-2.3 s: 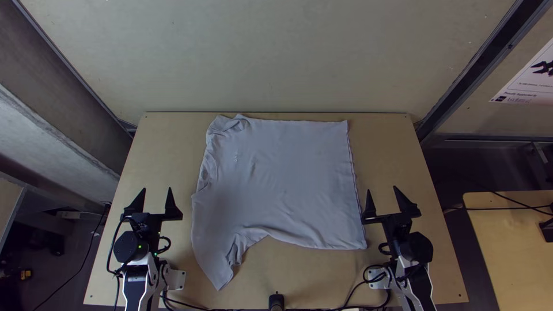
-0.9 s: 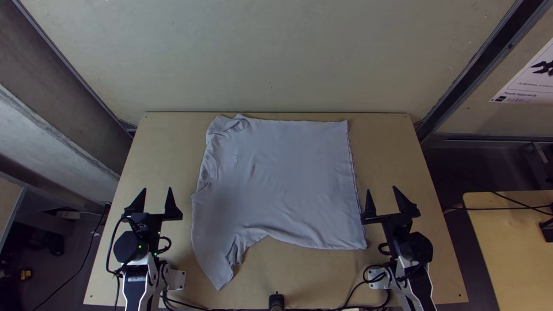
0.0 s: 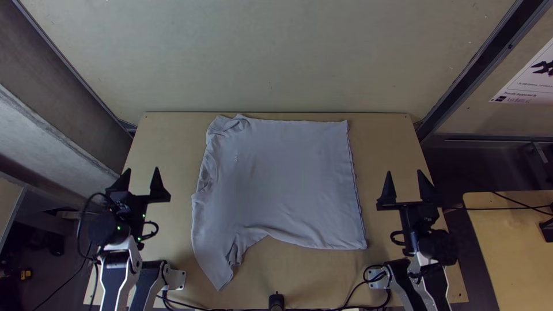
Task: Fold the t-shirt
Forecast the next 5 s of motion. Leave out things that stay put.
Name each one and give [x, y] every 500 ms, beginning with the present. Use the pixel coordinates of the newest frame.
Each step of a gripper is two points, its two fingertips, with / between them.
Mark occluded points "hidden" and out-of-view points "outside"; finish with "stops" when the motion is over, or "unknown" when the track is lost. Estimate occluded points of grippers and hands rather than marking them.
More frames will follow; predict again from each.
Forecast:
robot's left gripper: [132, 167]/[162, 166] [127, 128]/[158, 127] [139, 95]/[168, 94] [167, 90]/[192, 88] [185, 100]/[207, 98] [199, 112]/[219, 111] [204, 119]/[223, 118] [206, 119]/[225, 119] [207, 119]/[226, 119] [207, 119]/[226, 119] [205, 109]/[205, 109]
robot's right gripper: [387, 170]/[419, 168] [390, 128]/[423, 128] [380, 87]/[411, 88] [364, 78]/[390, 81] [355, 89]/[377, 95] [345, 103]/[365, 110] [344, 108]/[364, 115] [345, 117]/[364, 123] [341, 119]/[359, 125] [335, 119]/[353, 125] [334, 112]/[353, 118]

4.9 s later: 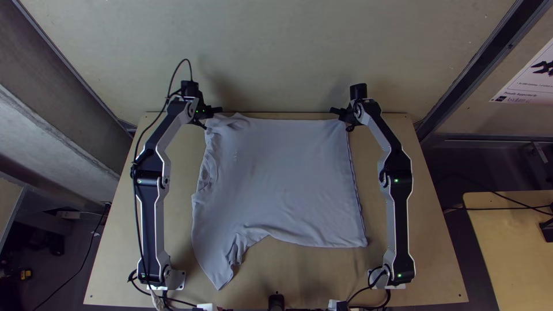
robot's left gripper: [206, 112]/[209, 112] [203, 105]/[203, 105] [201, 112]/[201, 112] [199, 121]/[199, 121] [197, 133]/[197, 133] [196, 148]/[196, 148] [188, 161]/[205, 158] [186, 167]/[207, 163] [177, 170]/[199, 166] [167, 181]/[192, 180] [174, 227]/[200, 232]
robot's right gripper: [335, 114]/[353, 120] [336, 105]/[355, 111] [338, 108]/[358, 114] [341, 117]/[361, 122] [338, 128]/[359, 133] [340, 138]/[361, 142] [339, 149]/[360, 153] [348, 153]/[370, 157] [362, 146]/[386, 152] [371, 154]/[397, 161] [365, 174]/[392, 178]

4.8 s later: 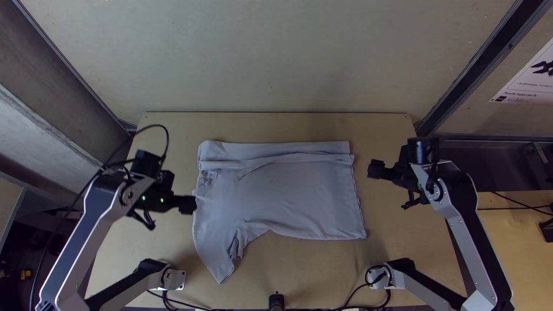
light gray t-shirt: [271, 195] [271, 195] [271, 195] [271, 195] [271, 195] [271, 193] [271, 192] [272, 190] [271, 184] [272, 174] [272, 170]
robot's left gripper: [171, 206]/[197, 209] [177, 242]/[202, 248] [184, 247]/[208, 256] [188, 249]/[210, 260] [194, 248]/[215, 261] [190, 232]/[213, 241] [186, 229]/[210, 237] [180, 219]/[204, 224] [170, 214]/[195, 216] [172, 187]/[197, 190] [178, 168]/[202, 171]
robot's right gripper: [369, 166]/[396, 172] [363, 179]/[390, 184] [362, 182]/[388, 186] [361, 183]/[387, 187] [355, 201]/[380, 204] [350, 230]/[375, 231] [349, 235]/[373, 235] [347, 224]/[370, 224] [349, 209]/[372, 210] [346, 186]/[370, 188] [345, 169]/[368, 171]

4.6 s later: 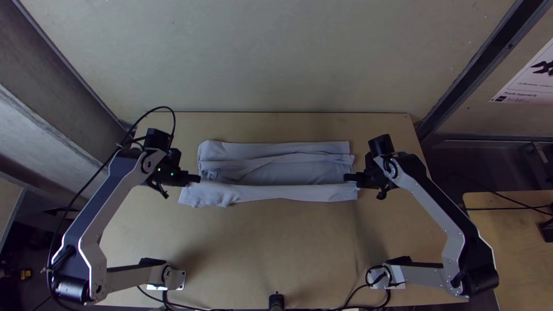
light gray t-shirt: [272, 172] [273, 169] [273, 167] [273, 165] [274, 165] [274, 165] [274, 165] [274, 165] [275, 164] [278, 164] [245, 164]
robot's left gripper: [173, 182]/[197, 184] [180, 164]/[203, 166] [185, 148]/[207, 150] [191, 143]/[212, 145] [194, 149]/[214, 149] [187, 150]/[204, 142] [190, 169]/[202, 158] [196, 172]/[206, 162] [216, 170]/[229, 163] [221, 166]/[240, 164] [193, 164]/[214, 163]
robot's right gripper: [345, 183]/[369, 185] [345, 165]/[368, 167] [342, 153]/[363, 155] [338, 149]/[359, 151] [346, 146]/[367, 148] [362, 140]/[386, 144] [375, 149]/[400, 154] [376, 155]/[401, 159] [376, 154]/[402, 159] [374, 163]/[399, 167] [372, 158]/[396, 163]

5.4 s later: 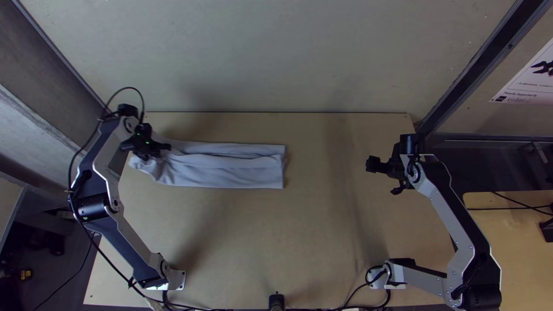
light gray t-shirt: [210, 164] [200, 161] [217, 163] [227, 164] [232, 164] stops
robot's left gripper: [144, 156]/[167, 156] [135, 131]/[161, 140] [171, 131]/[192, 147] [209, 143]/[226, 160] [237, 151]/[254, 166] [268, 167]/[289, 170] [265, 140]/[288, 143] [182, 105]/[211, 107] [105, 119]/[142, 121] [106, 160]/[143, 159] [125, 180]/[158, 180]
robot's right gripper: [369, 163]/[393, 168] [368, 161]/[392, 167] [374, 162]/[398, 169] [378, 167]/[401, 175] [376, 175]/[400, 182] [375, 179]/[399, 186] [374, 157]/[399, 163] [396, 97]/[429, 98] [425, 85]/[465, 86] [418, 152]/[456, 152] [407, 179]/[441, 179]

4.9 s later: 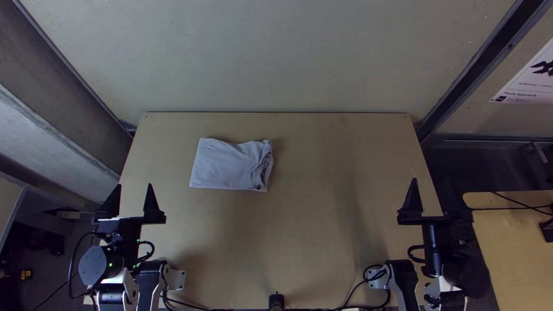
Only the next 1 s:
robot's left gripper: [122, 181]/[155, 180] [148, 187]/[176, 188] [153, 189]/[180, 190]
robot's right gripper: [412, 177]/[447, 177] [379, 186]/[407, 185] [375, 188]/[401, 189]

